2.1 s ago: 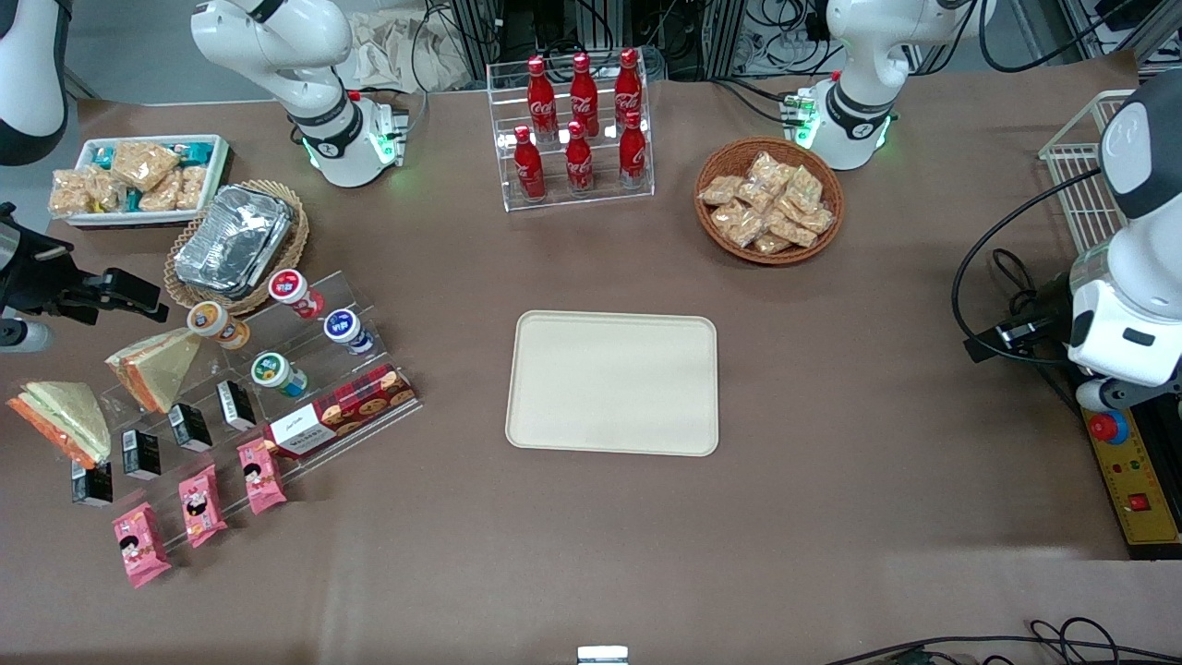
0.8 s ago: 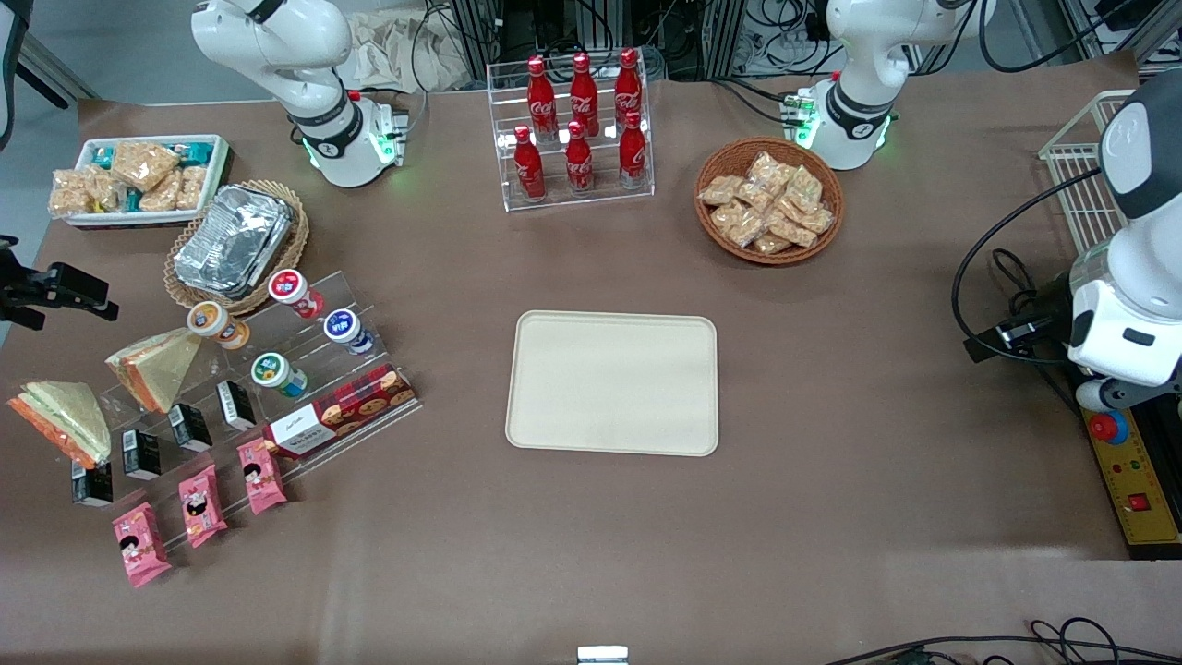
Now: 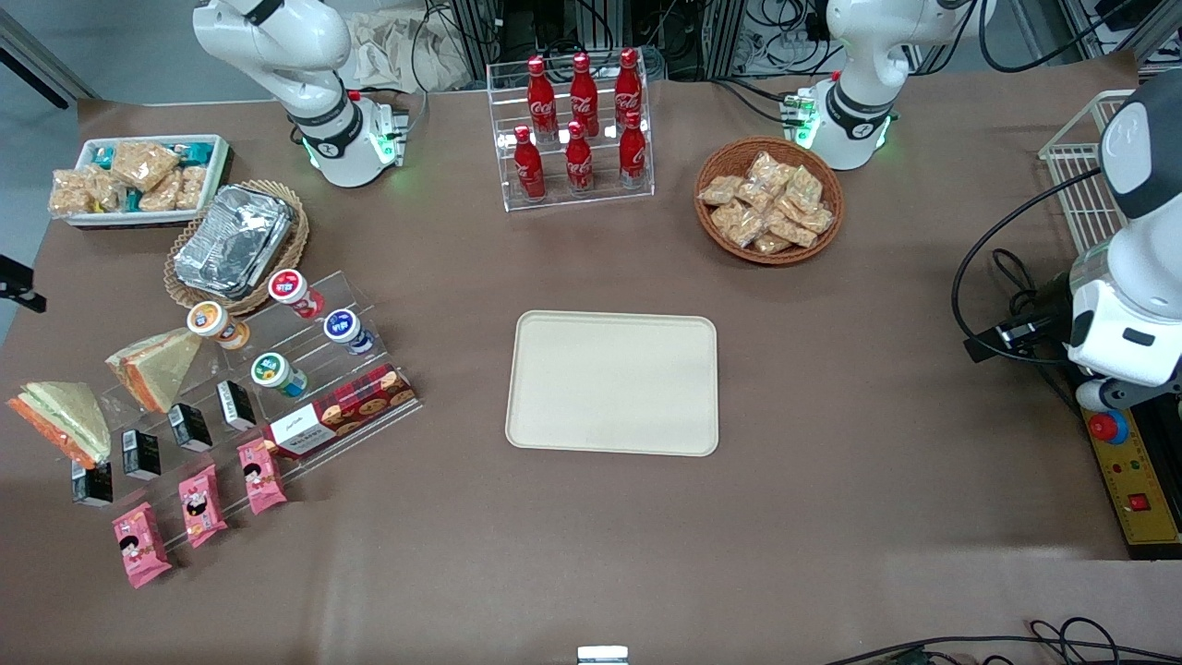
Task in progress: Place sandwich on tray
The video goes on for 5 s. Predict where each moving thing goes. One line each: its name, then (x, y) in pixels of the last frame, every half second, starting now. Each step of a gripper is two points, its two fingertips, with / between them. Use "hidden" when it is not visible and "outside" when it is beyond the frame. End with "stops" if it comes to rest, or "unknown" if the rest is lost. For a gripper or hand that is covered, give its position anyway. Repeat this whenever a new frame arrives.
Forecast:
wrapped triangular sandwich: (65, 421) (65, 421) (65, 421) (65, 421) (65, 421) (65, 421) (66, 422) (58, 418) (34, 405) (10, 391) (64, 373)
gripper: outside/(44, 307) outside/(17, 327) outside/(32, 356) outside/(58, 372) (2, 419)/(62, 384) (11, 420)/(68, 384) (33, 423)/(85, 388) (52, 418)/(85, 396) (29, 418)/(52, 404) outside (43, 352)/(73, 343)

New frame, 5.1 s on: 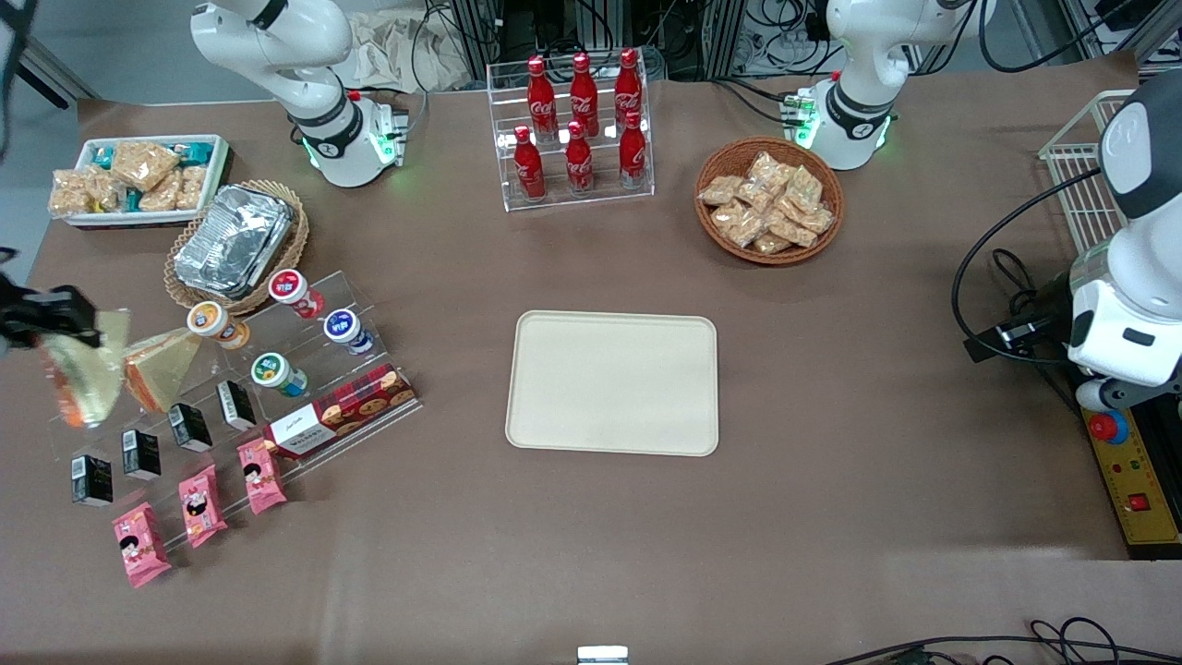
wrapped triangular sandwich: (85, 368) (220, 365) (322, 357) (413, 378) (514, 394) (575, 408) (600, 411) stops
gripper: (78, 347)/(108, 340) (236, 331)/(264, 332) (308, 328)/(334, 332) (394, 350)/(420, 347) (499, 364)/(521, 353) (557, 393)/(571, 377) (571, 406)/(578, 388) (582, 421)/(584, 402) (589, 432)/(592, 403) (591, 439)/(601, 394) (513, 410)/(535, 356)

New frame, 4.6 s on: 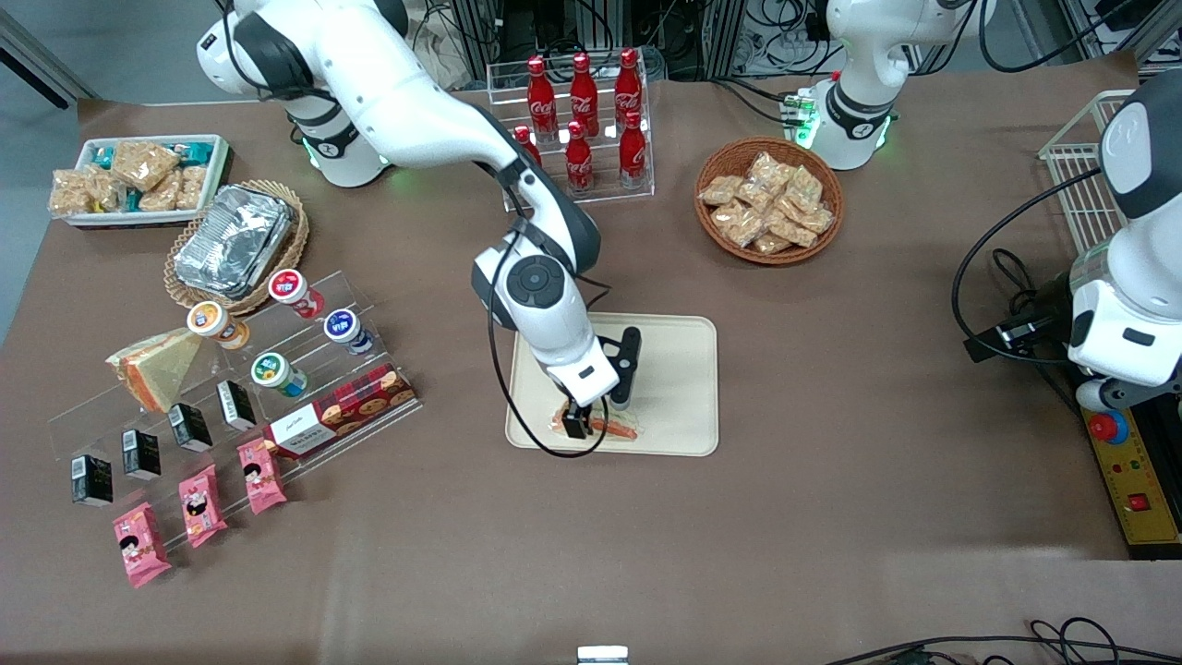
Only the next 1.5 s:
gripper: (587, 432)/(598, 385) (467, 402)/(495, 348) (213, 403)/(270, 362) (107, 346)/(177, 338)

